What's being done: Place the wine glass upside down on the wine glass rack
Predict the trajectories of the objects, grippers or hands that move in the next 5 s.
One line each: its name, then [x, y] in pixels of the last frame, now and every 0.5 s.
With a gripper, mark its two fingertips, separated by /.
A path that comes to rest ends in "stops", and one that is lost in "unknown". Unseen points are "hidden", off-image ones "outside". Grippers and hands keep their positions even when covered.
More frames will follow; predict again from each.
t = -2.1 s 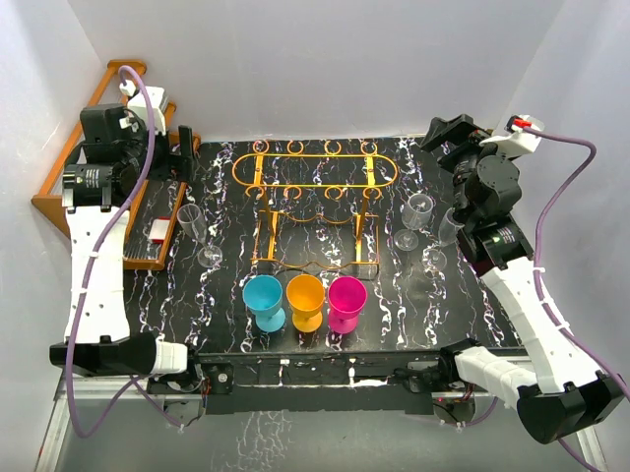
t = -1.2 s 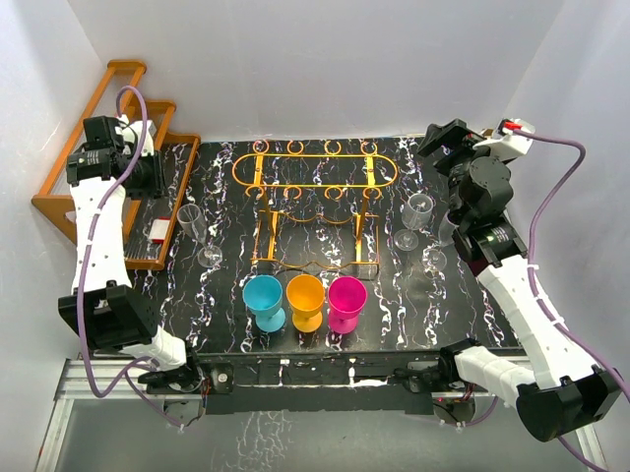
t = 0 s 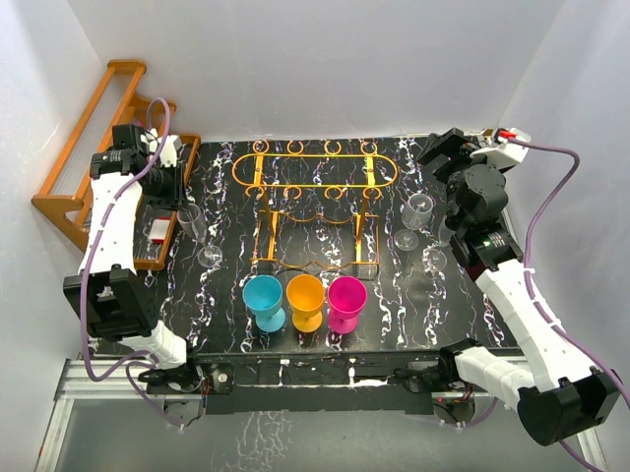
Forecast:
clear champagne flute: [199, 234] [207, 215] [166, 81] [210, 27] [263, 37] [316, 56] [368, 74] [377, 85] [384, 95] [406, 89] [432, 79]
robot's left gripper: [180, 209]/[188, 209] [187, 195]/[189, 196] [138, 75]/[141, 76] [178, 30]/[181, 31] [289, 71]/[291, 73] [318, 102]/[320, 103] [326, 118]/[327, 119] [331, 127]/[332, 128] [343, 137]/[344, 138] [342, 136]/[344, 136] [338, 129]/[350, 136]
robot's right gripper: [435, 134]/[470, 153] [437, 135]/[473, 154] [439, 119]/[477, 136] [396, 92]/[431, 90] [382, 100]/[396, 89] [401, 106]/[400, 92] [397, 90]/[392, 80] [403, 81]/[396, 71] [399, 76]/[391, 71] [397, 74]/[394, 73] [408, 70]/[407, 69]

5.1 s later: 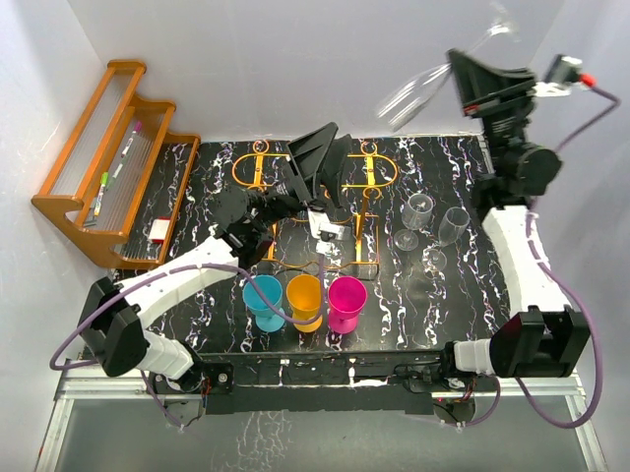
clear champagne flute: [439, 77] [463, 62] [409, 97] [381, 118] [376, 131] [374, 143] [371, 153] [368, 160] [367, 165] [366, 169] [365, 171]
robot's left gripper: [337, 126]/[351, 137] [241, 48]/[283, 71] [61, 47]/[134, 53] [74, 77]/[141, 83] [135, 108]/[189, 124] [162, 118]/[209, 134] [172, 122]/[217, 137] stops
robot's right gripper: [456, 49]/[455, 48] [487, 27]/[490, 27] [398, 86]/[401, 84] [372, 113]/[374, 109] [375, 130]/[378, 127] [373, 139]/[375, 136] [365, 145]/[367, 141] [363, 153]/[365, 149] [363, 157]/[365, 152] [361, 162]/[365, 152] [367, 162]/[374, 144]

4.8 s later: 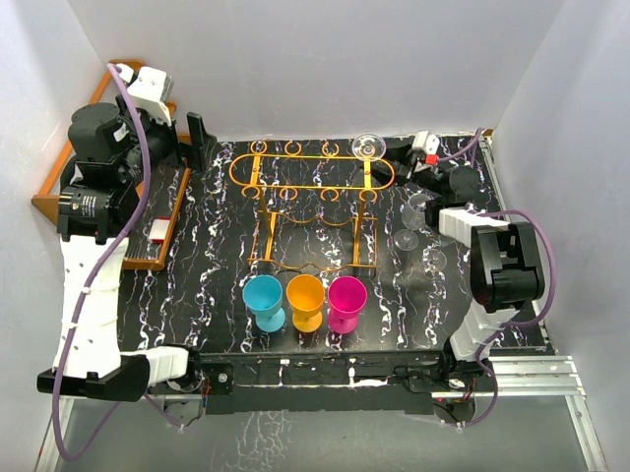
clear champagne flute: [446, 237] [446, 237] [446, 237] [446, 237] [446, 237] [446, 237] [446, 237] [444, 237] [436, 215] [426, 156] [415, 96]
robot's left gripper: [171, 125]/[215, 137] [173, 128]/[216, 140] [173, 131]/[215, 143] [169, 131]/[212, 146] [145, 122]/[194, 134] [137, 129]/[189, 138] [137, 134]/[189, 143] [143, 136]/[194, 146] [158, 141]/[205, 153] [186, 124]/[228, 139] [248, 102]/[268, 122]
robot's right gripper: [362, 163]/[368, 148] [371, 168]/[387, 134] [387, 153]/[409, 123] [431, 92]/[466, 86] [465, 100]/[487, 103] [467, 180]/[482, 187] [463, 213]/[475, 218] [458, 222]/[469, 226] [480, 199]/[484, 200] [536, 159]/[540, 161] [464, 89]/[466, 90]

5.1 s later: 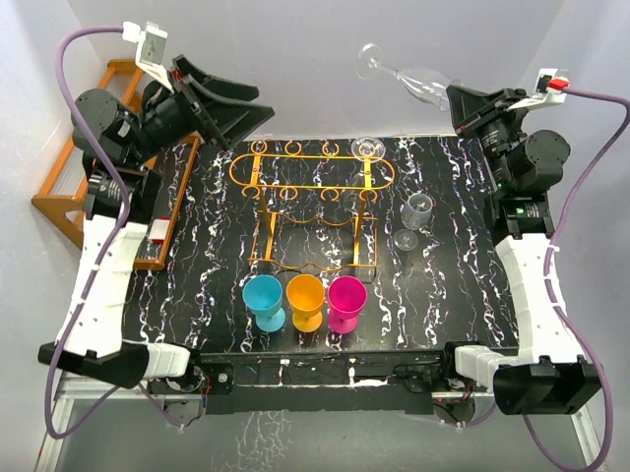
clear champagne flute: [412, 81] [375, 70] [337, 58] [315, 52] [311, 50] [306, 53] [295, 54] [277, 53] [247, 56] [230, 92] [235, 130]
robot's left gripper: [257, 89]/[271, 106] [312, 68]/[321, 66] [313, 37]/[316, 40] [309, 30]/[309, 31] [301, 21]/[301, 23] [301, 21]/[302, 24] [298, 19]/[299, 22] [290, 19]/[292, 22] [231, 11]/[235, 14] [230, 86]/[233, 90] [238, 121]/[241, 125]
robot's right gripper: [454, 85]/[456, 85] [441, 53]/[444, 52] [385, 67]/[388, 65] [366, 75]/[369, 73] [351, 85]/[354, 82] [337, 96]/[340, 93] [326, 100]/[330, 97] [282, 143]/[297, 123] [308, 179]/[334, 138] [363, 202]/[394, 162] [371, 190]/[404, 156]

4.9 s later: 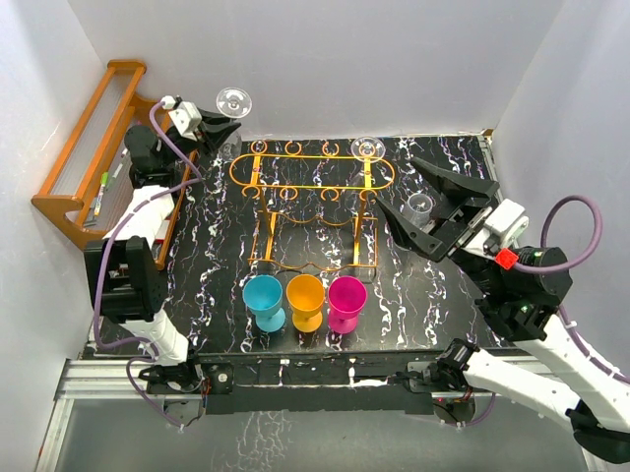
clear champagne flute: [231, 126] [243, 140] [255, 154] [252, 163] [252, 163] [252, 158] [255, 155] [259, 162] [261, 167] stops
robot's left gripper: [236, 117]/[239, 122] [246, 127]/[248, 132] [259, 141]/[260, 145] [260, 151]/[262, 156] [260, 145]/[261, 150] [261, 141]/[262, 146] [264, 138]/[265, 143] [268, 145]/[268, 150] [269, 155]/[269, 159] [268, 156]/[270, 173] [260, 146]/[266, 183]
robot's right gripper: [375, 193]/[408, 158] [359, 188]/[388, 156] [362, 184]/[391, 155] [361, 178]/[390, 151] [353, 178]/[381, 151] [350, 179]/[377, 150] [344, 180]/[371, 150] [343, 181]/[369, 151] [341, 179]/[368, 149] [342, 175]/[371, 147] [352, 161]/[383, 139]

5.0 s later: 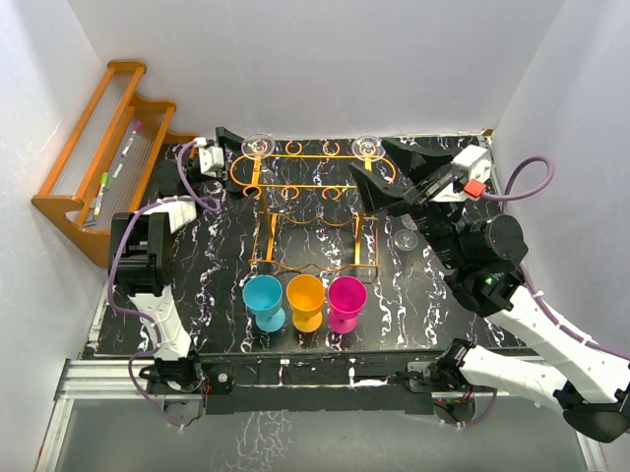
clear wine glass: [413, 220] [413, 220] [413, 220] [413, 220] [413, 220] [413, 220] [413, 220] [411, 218] [426, 190] [455, 98] [419, 59]
robot's left gripper: [262, 147]/[267, 184] [220, 152]/[231, 187] [187, 165]/[201, 199] [170, 129]/[176, 143] [151, 92]/[157, 89] [149, 115]/[187, 114] [123, 136]/[166, 135] [121, 138]/[165, 136] [136, 125]/[179, 127] [195, 68]/[221, 71] [270, 32]/[278, 30]
robot's right gripper: [352, 161]/[383, 139] [340, 164]/[371, 139] [367, 181]/[399, 153] [375, 196]/[413, 162] [379, 117]/[425, 111] [444, 150]/[460, 155] [423, 198]/[434, 201] [423, 206]/[429, 207] [449, 179]/[453, 180] [495, 92]/[500, 93] [444, 52]/[448, 52]

